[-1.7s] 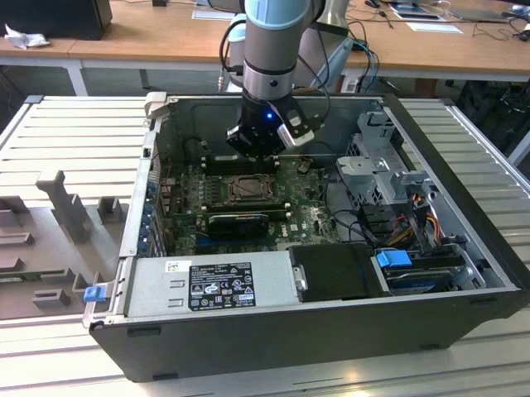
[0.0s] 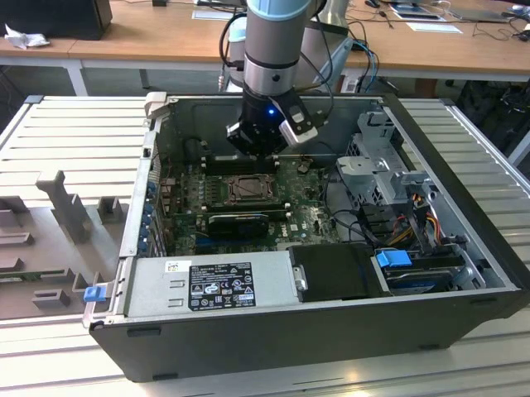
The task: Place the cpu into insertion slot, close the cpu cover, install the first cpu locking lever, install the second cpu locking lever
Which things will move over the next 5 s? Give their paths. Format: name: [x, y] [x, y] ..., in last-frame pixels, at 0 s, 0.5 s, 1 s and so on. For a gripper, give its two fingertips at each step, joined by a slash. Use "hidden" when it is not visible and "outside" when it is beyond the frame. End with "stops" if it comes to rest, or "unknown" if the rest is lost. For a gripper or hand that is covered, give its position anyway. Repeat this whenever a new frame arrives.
metal cpu locking lever: [249, 191] [249, 191] [249, 191] [249, 191] [249, 191] [249, 192] [249, 193] [248, 197] [248, 199] stops
gripper: [259, 169]/[259, 169] [260, 172]/[260, 172] [261, 175]/[261, 175] [262, 181]/[261, 181] [263, 190]/[263, 190] [262, 194]/[262, 194] [255, 194]/[255, 194] [247, 196]/[247, 196] [240, 198]/[240, 198] [233, 203]/[233, 203] [231, 205]/[231, 205]

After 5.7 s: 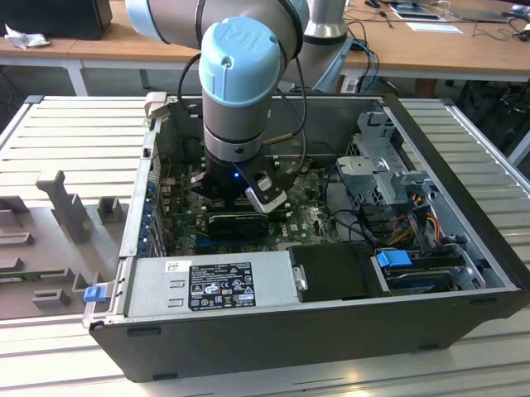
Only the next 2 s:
gripper: [229, 204]/[228, 204] [228, 203]/[227, 203] [228, 196]/[227, 196] [227, 190]/[227, 190] [227, 189]/[227, 190]

